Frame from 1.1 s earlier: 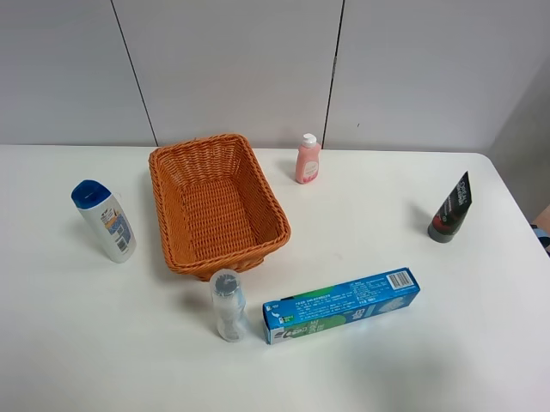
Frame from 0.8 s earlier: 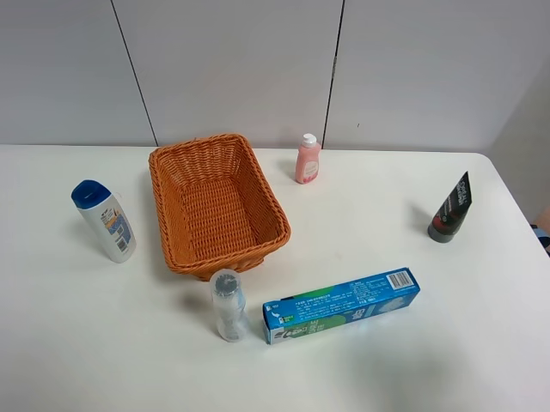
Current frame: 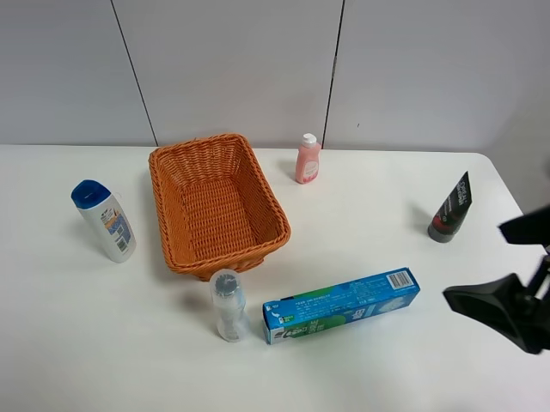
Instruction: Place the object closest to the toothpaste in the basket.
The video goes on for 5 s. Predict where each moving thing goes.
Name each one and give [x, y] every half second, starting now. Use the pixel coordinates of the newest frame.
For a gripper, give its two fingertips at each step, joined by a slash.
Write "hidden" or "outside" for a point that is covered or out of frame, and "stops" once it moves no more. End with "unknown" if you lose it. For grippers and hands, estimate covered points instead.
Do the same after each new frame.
clear plastic bottle: [229, 306] [229, 306] [229, 306] [229, 306] [229, 306] [229, 306] [229, 231] [229, 126] [231, 133] [232, 169] [234, 196]
black robot gripper: [444, 293]/[498, 227] [371, 328]/[390, 282] [298, 362]/[281, 338] [253, 361]/[230, 338] [227, 358]/[208, 333] [209, 350]/[203, 323] [206, 274]/[206, 242] [206, 169]/[208, 133] [212, 137]/[207, 105] [218, 124]/[206, 96] [223, 113]/[205, 89]

